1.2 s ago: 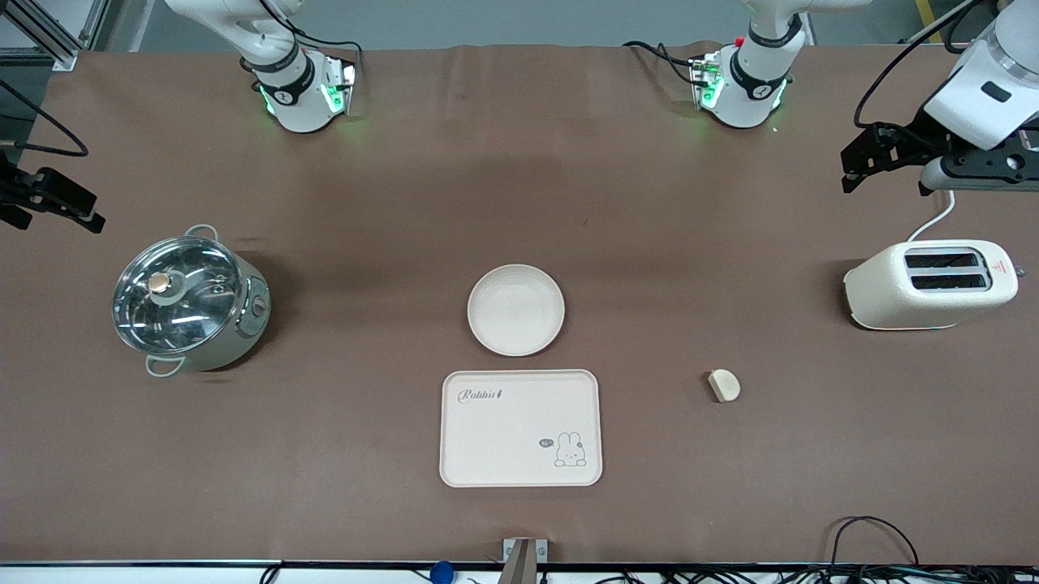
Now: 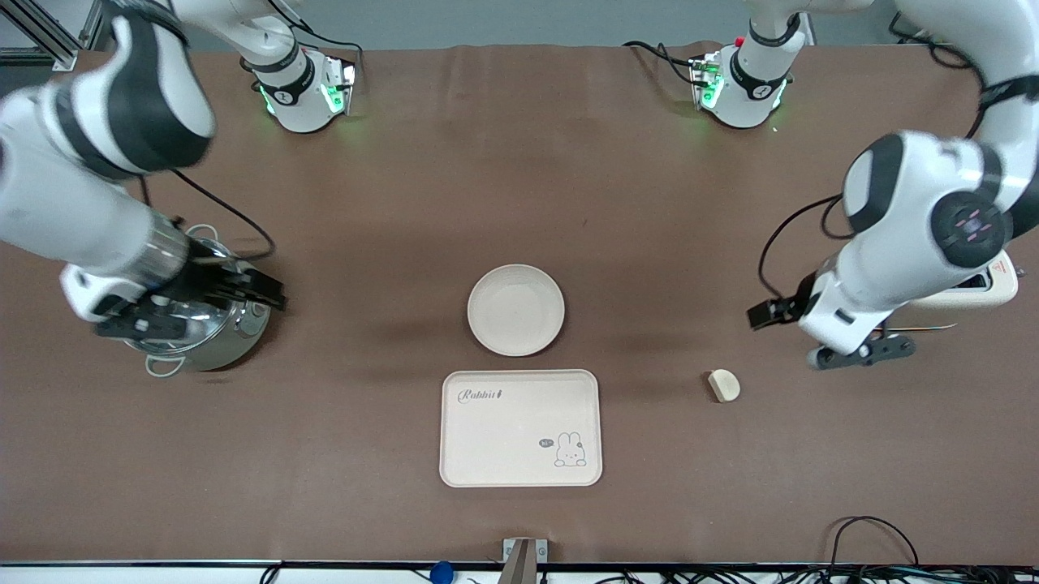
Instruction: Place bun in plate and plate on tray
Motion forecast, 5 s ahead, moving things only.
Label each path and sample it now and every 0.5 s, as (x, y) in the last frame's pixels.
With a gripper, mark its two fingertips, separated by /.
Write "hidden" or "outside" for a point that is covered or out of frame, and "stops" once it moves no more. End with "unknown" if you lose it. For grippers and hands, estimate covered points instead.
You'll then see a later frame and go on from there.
small white bun: (724, 384) (724, 384) (724, 384) (701, 378) (637, 362) (547, 320) hidden hidden (523, 355) (521, 414) (520, 438)
round cream plate: (516, 310) (516, 310) (516, 310) (516, 310) (516, 310) (516, 310) (515, 314) (513, 328) (507, 361) (503, 417) (503, 443)
robot's left gripper: (758, 323)/(811, 315) (715, 374)/(758, 360) (709, 386)/(740, 377) (712, 390)/(722, 386) (631, 362)/(638, 358) (541, 316)/(548, 311) (519, 306)/(531, 296) (517, 333)/(547, 309) (622, 377)/(664, 351) (782, 331)/(839, 315) (838, 231)/(908, 228)
robot's right gripper: (227, 306)/(280, 306) (363, 324)/(407, 326) (427, 300)/(469, 301) (445, 305)/(485, 308) (456, 307)/(484, 310) (463, 310)/(476, 312) (471, 312)/(473, 312) (469, 316)/(472, 316) (460, 347)/(462, 348) (458, 398)/(460, 399) (461, 419)/(463, 420)

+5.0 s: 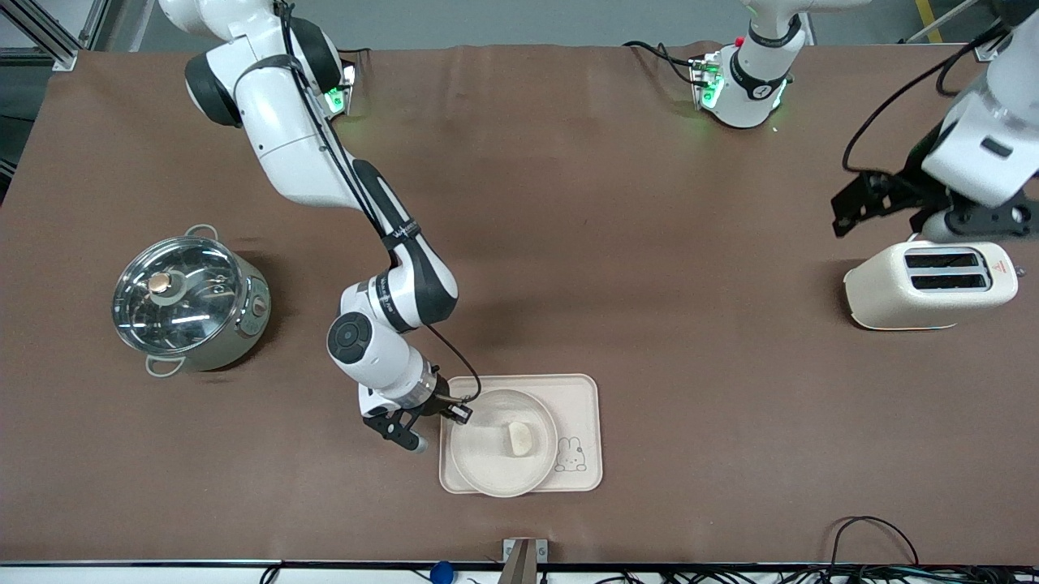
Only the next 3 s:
robot's left gripper: (837, 234)/(908, 230) (853, 184)/(925, 187) (853, 184)/(925, 187) (854, 184)/(925, 187) (859, 184)/(930, 186) (864, 182)/(937, 184) (872, 181)/(946, 182)
robot's right gripper: (461, 419)/(463, 420) (467, 415)/(469, 416) (465, 409)/(479, 416) (441, 414)/(479, 431) (314, 395)/(361, 411) (65, 282)/(127, 292) outside/(59, 177)

